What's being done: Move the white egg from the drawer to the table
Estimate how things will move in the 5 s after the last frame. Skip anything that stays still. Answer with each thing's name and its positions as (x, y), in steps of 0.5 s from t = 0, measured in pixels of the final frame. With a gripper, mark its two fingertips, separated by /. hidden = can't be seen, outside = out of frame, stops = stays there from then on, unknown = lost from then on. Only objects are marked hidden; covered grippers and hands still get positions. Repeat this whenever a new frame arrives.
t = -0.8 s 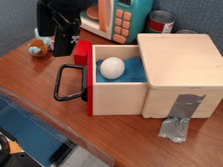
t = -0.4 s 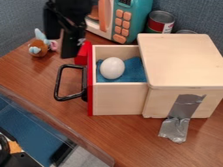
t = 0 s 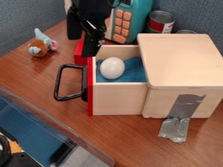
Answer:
white egg: (112, 68) (112, 68) (112, 68) (112, 68) (111, 69) (112, 71) (114, 69) (114, 47) (90, 19) (55, 23) (40, 54)
black robot gripper: (74, 38)/(89, 55) (99, 50)/(114, 68) (115, 56)/(130, 75) (112, 55)/(126, 74) (108, 57)/(122, 75) (103, 66)/(117, 84) (104, 66)/(118, 83) (105, 46)/(119, 62) (82, 19)/(98, 33) (47, 24)/(64, 37) (31, 53)/(47, 67)

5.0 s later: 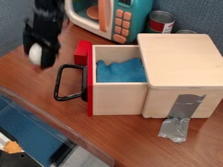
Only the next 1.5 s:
white egg: (40, 54) (29, 73) (24, 80) (29, 86)
black robot gripper: (31, 53)/(47, 67) (20, 71)/(36, 86) (13, 76)/(30, 91) (10, 67)/(28, 83)

